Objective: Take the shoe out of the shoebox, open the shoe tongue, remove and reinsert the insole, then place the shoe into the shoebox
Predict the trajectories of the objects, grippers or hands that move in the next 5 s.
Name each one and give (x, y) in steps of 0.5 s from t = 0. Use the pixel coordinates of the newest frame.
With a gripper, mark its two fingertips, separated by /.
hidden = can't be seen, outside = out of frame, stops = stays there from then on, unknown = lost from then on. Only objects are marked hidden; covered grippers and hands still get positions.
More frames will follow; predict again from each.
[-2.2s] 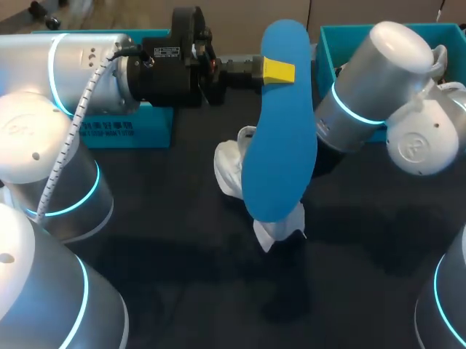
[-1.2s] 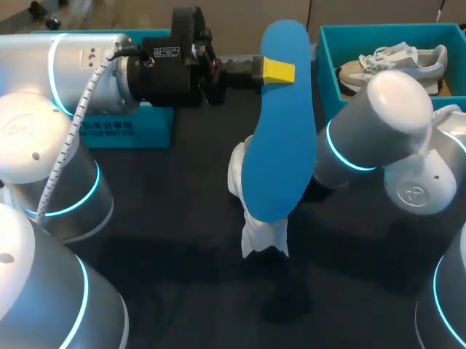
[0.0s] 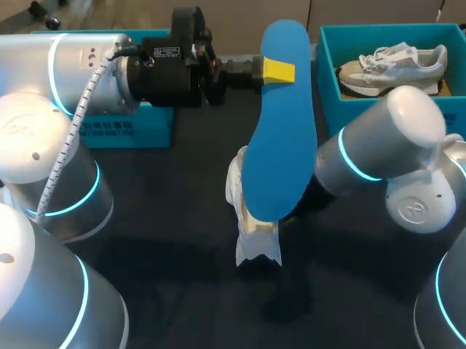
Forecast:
blue and black insole: (281, 127) (281, 127) (281, 127) (281, 127) (281, 127) (281, 127) (265, 113) (248, 101) (239, 104) (235, 115) (232, 133)
robot's left gripper: (294, 77)/(293, 75) (293, 77)/(293, 75) (293, 77)/(293, 75) (293, 77)/(293, 75) (293, 77)/(293, 75) (293, 77)/(293, 75) (287, 80)/(287, 79) (259, 80)/(259, 81) (246, 87)/(246, 89) (241, 109)/(241, 112) (238, 132)/(237, 135)
robot's right gripper: (257, 214)/(281, 218) (264, 197)/(293, 204) (267, 189)/(295, 198) (273, 163)/(292, 181) (300, 138)/(309, 164) (310, 129)/(314, 157) stops

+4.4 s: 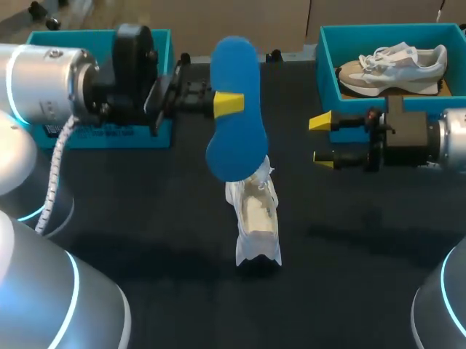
blue and black insole: (236, 111) (232, 129) (229, 148) (229, 149) (230, 146) (231, 144) (242, 146) (255, 149) (269, 152) stops
robot's left gripper: (243, 100)/(243, 101) (239, 127)/(238, 129) (231, 149)/(231, 152) (231, 153)/(231, 155) (230, 153)/(230, 155) (229, 159)/(229, 160) (242, 170)/(241, 171) (262, 171)/(261, 172) (273, 169)/(273, 170) (278, 169)/(278, 170) (277, 174)/(275, 180)
robot's right gripper: (309, 127)/(313, 156) (309, 127)/(314, 156) (309, 127)/(314, 156) (309, 127)/(313, 156) (309, 127)/(313, 156) (306, 124)/(310, 152) (291, 124)/(294, 152) (278, 129)/(280, 143) (276, 132)/(277, 142) (275, 138)/(275, 141) (275, 141)/(275, 142)

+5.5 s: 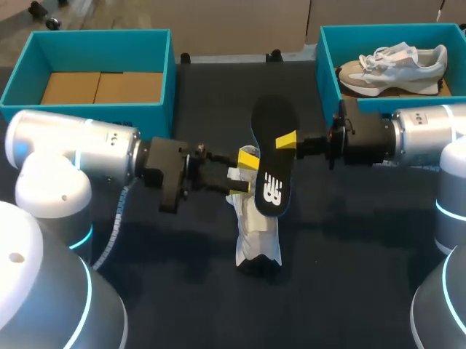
blue and black insole: (275, 154) (273, 160) (271, 164) (269, 165) (268, 166) (266, 169) (265, 170) (264, 172) stops
robot's left gripper: (257, 166)/(249, 188) (250, 149)/(235, 177) (247, 142)/(234, 171) (248, 134)/(227, 164) (246, 136)/(214, 165) (249, 140)/(210, 164) (252, 142)/(210, 163) (263, 132)/(218, 147) (274, 126)/(228, 135) (281, 124)/(234, 129) (286, 126)/(239, 128)
robot's right gripper: (276, 146)/(276, 147) (274, 152)/(275, 153) (271, 156)/(272, 157) (270, 156)/(270, 158) (269, 157)/(269, 158) (267, 160)/(268, 162) (267, 160)/(267, 162) (266, 163)/(266, 165) (264, 163)/(264, 164) stops

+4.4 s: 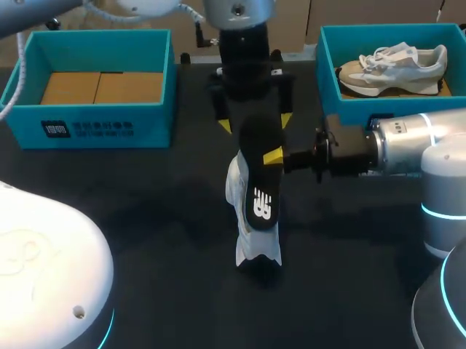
robot's left gripper: (279, 125)/(232, 130) (286, 126)/(238, 128) (286, 129)/(238, 130) (289, 124)/(242, 130) (277, 120)/(233, 135) (258, 122)/(220, 145) (245, 124)/(216, 149) (237, 125)/(217, 153) (234, 117)/(221, 150) (238, 127)/(230, 159) (248, 132)/(245, 155)
robot's right gripper: (263, 162)/(264, 163) (263, 160)/(263, 161) (262, 159)/(262, 161) (262, 159)/(262, 160) (268, 158)/(268, 159) (267, 159)/(268, 160) (267, 161)/(267, 162) (267, 160)/(268, 161) (271, 157)/(271, 158) (270, 155)/(271, 156) (267, 156)/(267, 157)

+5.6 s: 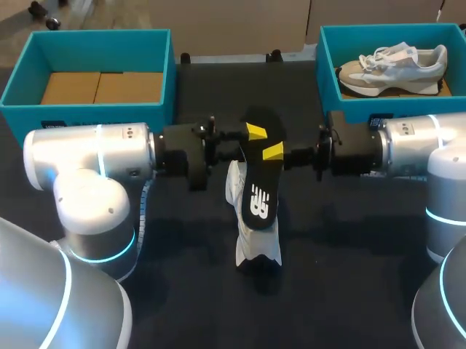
robot's left gripper: (265, 135)/(263, 148) (271, 141)/(269, 148) (270, 144)/(270, 147) stops
robot's right gripper: (263, 157)/(263, 158) (264, 155)/(264, 156) (265, 155)/(265, 156) (272, 159)/(275, 173) (296, 159)/(305, 176) (304, 162)/(316, 179) (304, 166)/(316, 179) (315, 167)/(324, 159) (323, 176)/(321, 150) (326, 179)/(323, 148) (324, 186)/(323, 151)

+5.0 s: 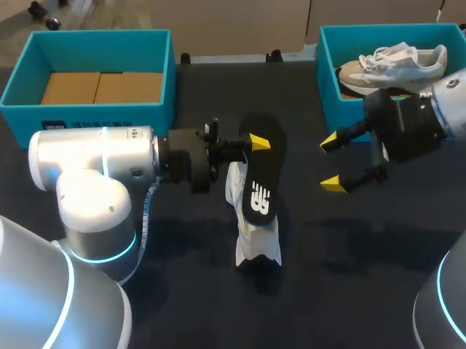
blue and black insole: (263, 168) (261, 164) (253, 171) (245, 178) (240, 185) (236, 191) (237, 193) (236, 196) (240, 200) (244, 213) (245, 222)
robot's left gripper: (269, 147)/(268, 149) (268, 143)/(268, 145) (263, 154)/(263, 157) (261, 169)/(261, 173) (253, 183)/(253, 187) (249, 194)/(249, 197) (249, 194)/(249, 197) (248, 194)/(248, 197) (252, 199)/(252, 202) (257, 207)/(257, 210) (257, 214)/(257, 217)
robot's right gripper: (324, 186)/(323, 151) (328, 193)/(327, 157) (333, 203)/(332, 166) (335, 208)/(333, 169) (325, 211)/(320, 172) (318, 215)/(313, 176) (318, 215)/(312, 176) (318, 215)/(312, 177) (311, 216)/(303, 178) stops

